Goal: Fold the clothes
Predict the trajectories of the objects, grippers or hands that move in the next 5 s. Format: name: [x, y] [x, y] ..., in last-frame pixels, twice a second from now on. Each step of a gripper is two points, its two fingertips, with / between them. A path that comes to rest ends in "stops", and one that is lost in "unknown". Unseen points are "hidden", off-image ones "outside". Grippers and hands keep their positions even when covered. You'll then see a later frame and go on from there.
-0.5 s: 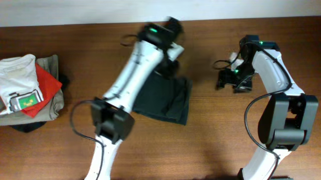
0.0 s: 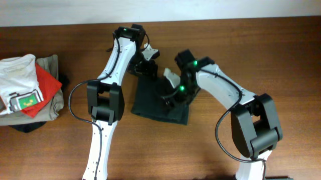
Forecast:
dark folded garment: [162, 98] [171, 101] [180, 103] [185, 99] [186, 99] [144, 73] [37, 67] [23, 75] [21, 79] [18, 80] [15, 81]
robot's left gripper: [146, 76]/[157, 79] [149, 86]/[157, 89] [162, 77]/[171, 81] [157, 74]/[169, 79] [177, 74]/[189, 82] [140, 54]/[141, 54] [24, 51]/[24, 51] outside outside outside/[9, 65] [48, 34]/[72, 31]
robot's right gripper: [162, 108]/[173, 105] [209, 97]/[221, 96] [208, 106]/[216, 107] [208, 87]/[221, 85] [214, 82]/[230, 81] [216, 84]/[230, 83] [217, 85]/[232, 83] [218, 88]/[232, 87] [218, 89]/[233, 88] [219, 92]/[233, 90] [204, 82]/[227, 82]

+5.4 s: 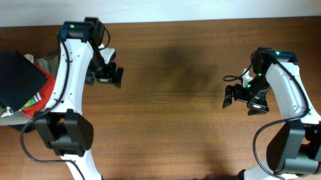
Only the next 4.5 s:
robot's left gripper: [95, 84]/[120, 86] [64, 116]/[97, 114] [70, 139]/[100, 139] [70, 140]/[100, 139] [70, 140]/[100, 139] [72, 125]/[102, 124] [80, 115]/[107, 114] stops
robot's right gripper: [224, 107]/[247, 113] [237, 112]/[265, 114] [237, 112]/[265, 113] [222, 110]/[248, 107] stops

